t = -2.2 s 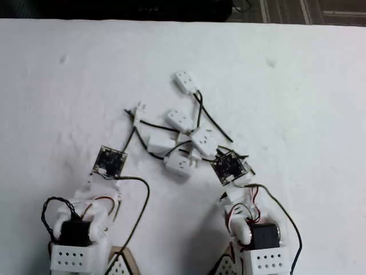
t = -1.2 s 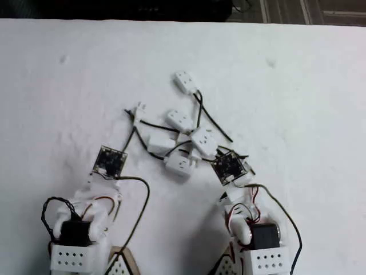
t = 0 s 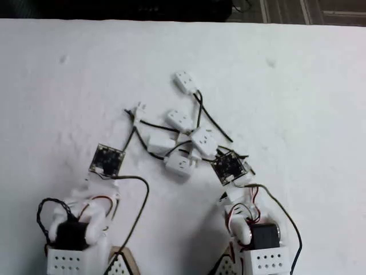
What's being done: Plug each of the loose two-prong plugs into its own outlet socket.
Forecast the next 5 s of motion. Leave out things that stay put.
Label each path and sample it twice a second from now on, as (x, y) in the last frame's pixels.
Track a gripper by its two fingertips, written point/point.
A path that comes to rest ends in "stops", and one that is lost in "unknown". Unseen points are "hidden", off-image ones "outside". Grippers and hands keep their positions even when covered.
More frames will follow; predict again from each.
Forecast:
white two-prong plug with black cord: (139, 115) (139, 115) (139, 115) (139, 115) (139, 115) (141, 114) (147, 110) hidden hidden (162, 178) (162, 178)
left gripper: (109, 163)/(112, 164) (97, 150)/(100, 151) (89, 140)/(92, 141) (100, 124)/(106, 129) (124, 112)/(133, 121) (130, 123)/(138, 129) (134, 125)/(138, 128) (138, 141)/(141, 144) (141, 168)/(143, 172) (108, 155)/(111, 158) (96, 160)/(100, 161)
right gripper: (222, 188)/(226, 186) (229, 183)/(233, 181) (231, 175)/(235, 173) (231, 169)/(235, 167) (235, 168)/(239, 167) (235, 168)/(239, 167) (235, 169)/(239, 168) (237, 168)/(241, 167) (240, 166)/(244, 164) (224, 169)/(228, 166) (192, 175)/(197, 166)

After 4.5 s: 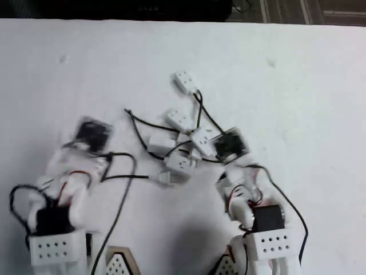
white two-prong plug with black cord: (162, 178) (162, 178) (162, 179) (157, 180) (153, 179) (157, 184) (167, 167) (204, 160) (211, 169) (209, 169) (207, 167)
left gripper: (108, 155)/(111, 158) (96, 160)/(100, 161) (85, 164)/(89, 165) (72, 165)/(76, 166) (66, 166)/(71, 166) stops
right gripper: (224, 169)/(228, 166) (192, 175)/(197, 166) (161, 180)/(165, 166) (153, 185)/(159, 171) (151, 186)/(157, 173) (155, 190)/(159, 179) (163, 172)/(170, 163) (200, 164)/(208, 156) (207, 172)/(216, 165) (205, 172)/(214, 165) (202, 170)/(211, 163)

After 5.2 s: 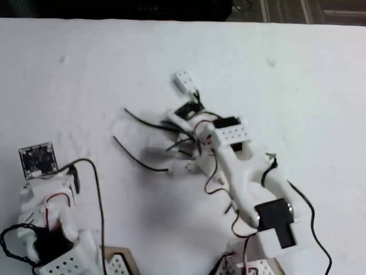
white two-prong plug with black cord: (206, 166) (206, 167) (204, 169) (202, 172) (200, 175) hidden hidden hidden hidden hidden hidden
left gripper: (68, 166)/(73, 165) (68, 166)/(73, 165) (69, 165)/(74, 165) (71, 164)/(77, 164) (73, 164)/(79, 164) (73, 149)/(95, 147) (84, 138)/(112, 135) (104, 146)/(126, 145) (126, 159)/(139, 161) (148, 172)/(152, 176) (149, 174)/(153, 177)
right gripper: (201, 170)/(210, 162) (201, 170)/(210, 163) (200, 172)/(209, 165) (197, 175)/(206, 168) (195, 177)/(204, 170) (198, 175)/(207, 168) (181, 176)/(189, 168) (172, 181)/(179, 172) (167, 186)/(173, 177) (161, 191)/(168, 181) (158, 195)/(164, 185)

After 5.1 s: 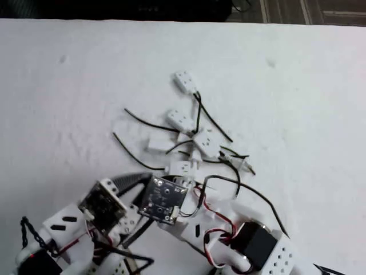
white outlet socket with black cord: (181, 170) hidden hidden (181, 170) (181, 170) (182, 171) (185, 178) (187, 185) (188, 189) (188, 189) (188, 186)
white outlet socket with black cord: (161, 144) (161, 144) (161, 144) (161, 144) (161, 144) (161, 148) (162, 163) (164, 174) (165, 178) (164, 178) (163, 175)
left gripper: (150, 174)/(153, 178) (119, 150)/(123, 151) (129, 142)/(132, 144) (139, 136)/(143, 139) (150, 135)/(154, 139) (156, 134)/(160, 138) (154, 143)/(158, 147) (160, 149)/(161, 161) (168, 147)/(166, 172) (167, 147)/(161, 177) (165, 149)/(158, 182)
right gripper: (157, 196)/(164, 186) (176, 174)/(184, 166) (192, 159)/(201, 153) (207, 146)/(217, 141) (220, 138)/(230, 134) (224, 136)/(234, 132) (224, 136)/(234, 132) (226, 136)/(236, 132) stops

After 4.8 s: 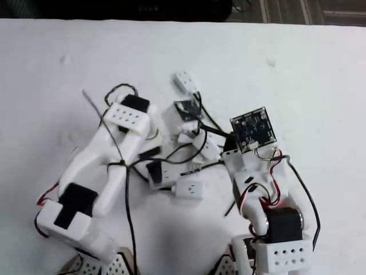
white outlet socket with black cord: (188, 189) (188, 182) (188, 174) (187, 172) stops
white outlet socket with black cord: (164, 178) (162, 171) (160, 164) (153, 156) (141, 159) (136, 174) (136, 178) (137, 176) (137, 176) (134, 168) (141, 169)
white two-prong plug with black cord: (197, 160) (197, 156) (197, 153) (191, 145) (186, 138) stops
left gripper: (165, 148)/(157, 183) (166, 150)/(158, 181) (167, 153)/(158, 180) (160, 148)/(152, 174) (148, 152)/(141, 177) (147, 158)/(145, 187) (141, 156)/(144, 189) (127, 154)/(134, 190) (146, 160)/(144, 197) (141, 160)/(136, 185) (144, 152)/(143, 180)
right gripper: (228, 135)/(238, 131) (228, 135)/(238, 131) (228, 135)/(238, 131) (228, 135)/(238, 131) (228, 135)/(238, 131) (228, 135)/(238, 131) (224, 137)/(234, 132) (218, 139)/(228, 135) stops

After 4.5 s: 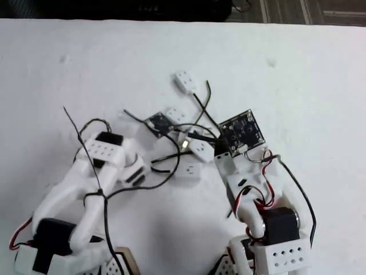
white outlet socket with black cord: (134, 168) (141, 169) (148, 169) (154, 170) (154, 170) (154, 170) (154, 170) hidden hidden hidden hidden
left gripper: (141, 160)/(136, 185) (144, 152)/(143, 180) (148, 145)/(150, 175) (152, 137)/(157, 171) (86, 154)/(93, 165) (59, 165)/(68, 167) (60, 170)/(69, 171) stops
right gripper: (217, 140)/(227, 135) (217, 140)/(227, 136) (217, 141)/(227, 136) (217, 141)/(227, 136) (190, 159)/(199, 154) (163, 168)/(172, 161) (143, 167)/(151, 160) (135, 165)/(144, 158) stops

